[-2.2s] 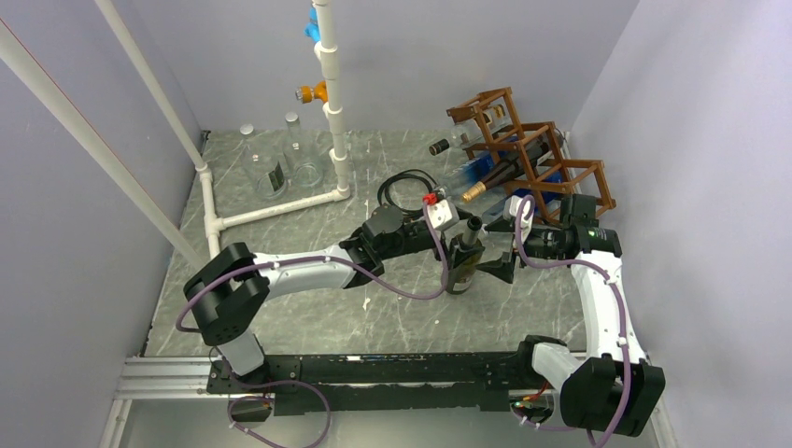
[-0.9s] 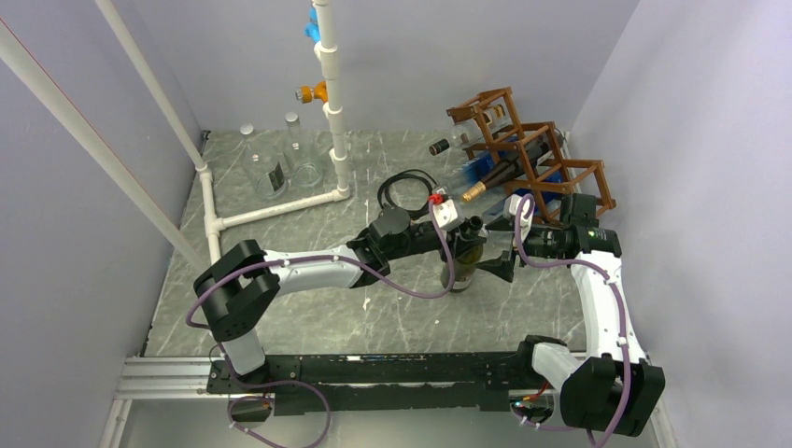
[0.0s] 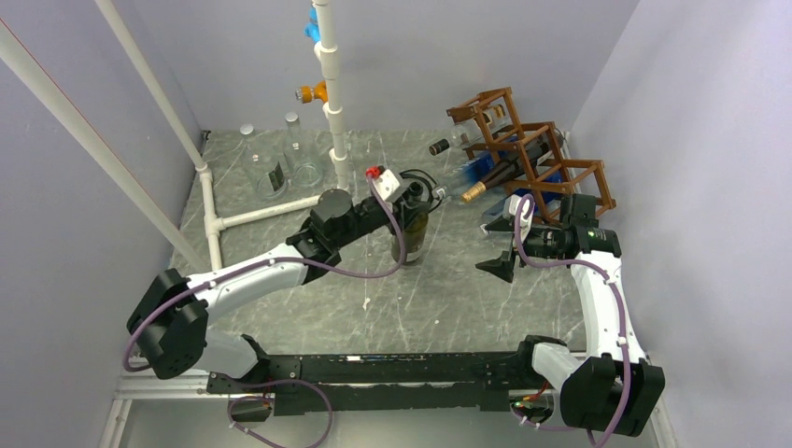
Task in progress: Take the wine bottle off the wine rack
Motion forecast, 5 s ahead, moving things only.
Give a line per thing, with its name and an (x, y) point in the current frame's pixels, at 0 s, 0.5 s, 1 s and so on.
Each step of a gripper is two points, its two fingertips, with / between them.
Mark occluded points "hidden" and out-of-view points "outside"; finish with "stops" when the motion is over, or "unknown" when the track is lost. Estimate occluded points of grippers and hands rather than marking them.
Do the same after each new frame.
dark green wine bottle: (411, 229) (383, 220) (349, 211) (306, 202) (271, 196) (244, 190) (233, 185) (226, 181) (221, 178) stops
robot's left gripper: (423, 193)/(429, 202) (393, 183)/(400, 190) (354, 170)/(362, 175) (295, 157)/(305, 159) (250, 154)/(261, 154) (221, 146)/(232, 144) (200, 138)/(211, 135) (197, 131)/(208, 128) (197, 133)/(208, 130) (197, 135)/(207, 132) (184, 132)/(216, 122)

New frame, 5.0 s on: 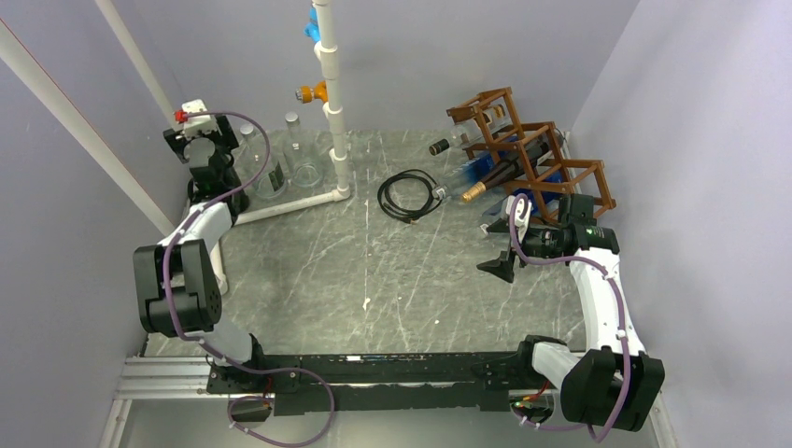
robot's left gripper: (184, 132)/(216, 122) (175, 130)/(214, 117) (196, 136)/(233, 122) (215, 144)/(249, 131) (243, 151)/(275, 144) (272, 165)/(305, 167) (288, 195)/(319, 203) (292, 205)/(321, 215) (292, 207)/(321, 218) stops
robot's right gripper: (478, 265)/(487, 230) (478, 265)/(487, 230) (478, 265)/(487, 230) (478, 265)/(488, 229) (479, 265)/(489, 229) (480, 264)/(490, 229) (485, 257)/(494, 221) (494, 228)/(506, 194) (486, 209)/(497, 174) (474, 194)/(477, 155) (466, 181)/(467, 143)

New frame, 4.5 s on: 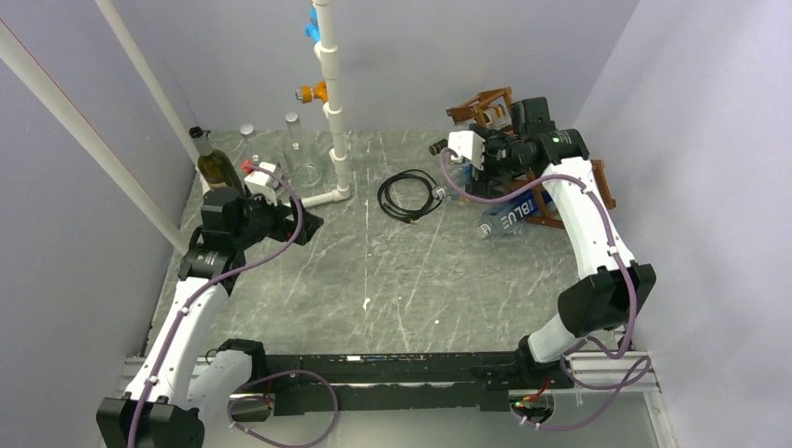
clear square bottle with gold label: (476, 129) hidden hidden hidden (476, 129) (476, 129) (476, 129) (476, 129) (476, 129) (470, 132) (462, 136)
robot's right gripper: (473, 193)/(476, 154) (466, 180)/(467, 142) (463, 171)/(465, 134) (462, 165)/(464, 129) (459, 154)/(464, 119) (456, 157)/(452, 123) (450, 157)/(444, 126) (445, 160)/(439, 134) (446, 157)/(439, 138) (440, 150)/(437, 140) (424, 158)/(420, 148)

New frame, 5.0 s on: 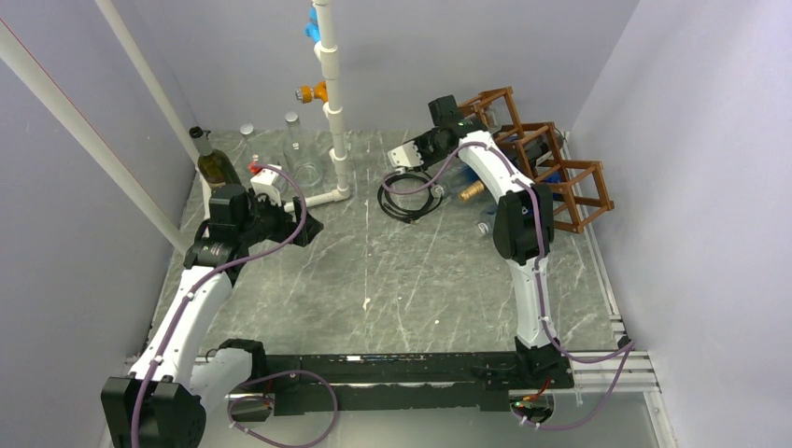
clear square bottle with gold label: (462, 136) (448, 142) (441, 145) (435, 147) (426, 150) (415, 158) (398, 171) (383, 187) (377, 208) (372, 228) (370, 245)
robot's left gripper: (293, 217)/(322, 225) (292, 217)/(321, 225) (291, 216)/(321, 225) (291, 216)/(321, 225) (291, 216)/(321, 225) (291, 216)/(320, 224) (292, 216)/(321, 225) (295, 214)/(323, 225) (295, 216)/(323, 228) (293, 229)/(321, 239) (294, 237)/(321, 246)
robot's right gripper: (423, 158)/(418, 149) (411, 160)/(408, 150) (404, 155)/(401, 145) (401, 157)/(400, 147) (403, 150)/(403, 139) (394, 148)/(396, 138) (382, 146)/(384, 137) (360, 168)/(360, 158) (353, 187)/(353, 178) (347, 208)/(346, 199) (344, 230)/(344, 221)

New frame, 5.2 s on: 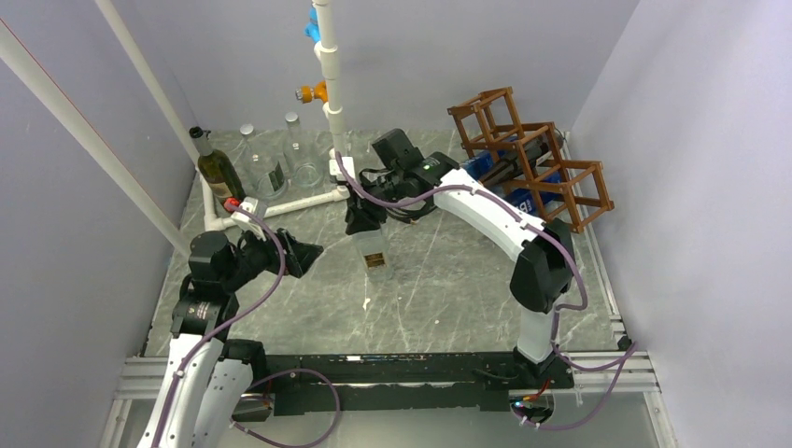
robot's left gripper: (294, 238)/(321, 247) (296, 240)/(322, 248) (299, 240)/(324, 249) (310, 240)/(332, 254) (326, 245)/(346, 262) (337, 241)/(359, 261) (348, 225)/(372, 250) (358, 209)/(390, 230) (361, 206)/(399, 216) (368, 215)/(396, 222) (373, 215)/(390, 219)
robot's right gripper: (346, 233)/(345, 223) (347, 234)/(346, 224) (348, 234)/(347, 224) (351, 235)/(349, 218) (356, 242)/(352, 218) (378, 233)/(369, 200) (419, 227)/(415, 196) (447, 245)/(447, 218) (453, 240)/(455, 213) stops

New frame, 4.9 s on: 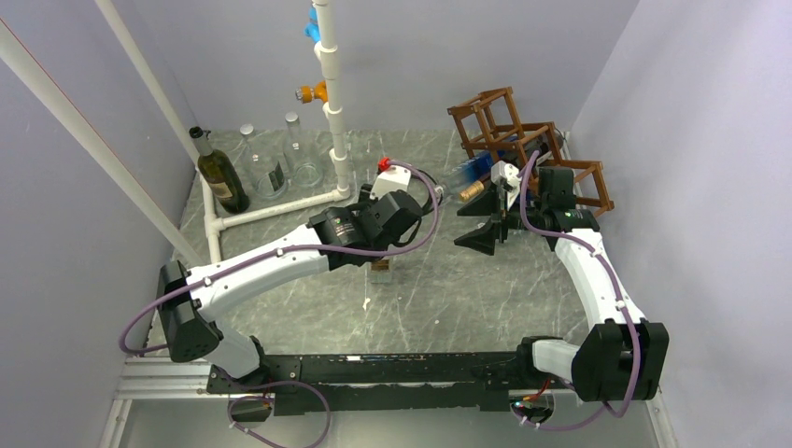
clear square bottle with gold label: (379, 251) (381, 249) (369, 233) (368, 200) (370, 162) (370, 151) stops
robot's left gripper: (373, 215)/(391, 220) (379, 214)/(392, 217) (371, 199)/(383, 204) (369, 166)/(381, 170) (371, 128)/(382, 132) (375, 104)/(387, 107) (373, 100)/(384, 103) (365, 104)/(376, 105) (366, 112)/(377, 113) (364, 112)/(377, 114) (359, 102)/(386, 105)

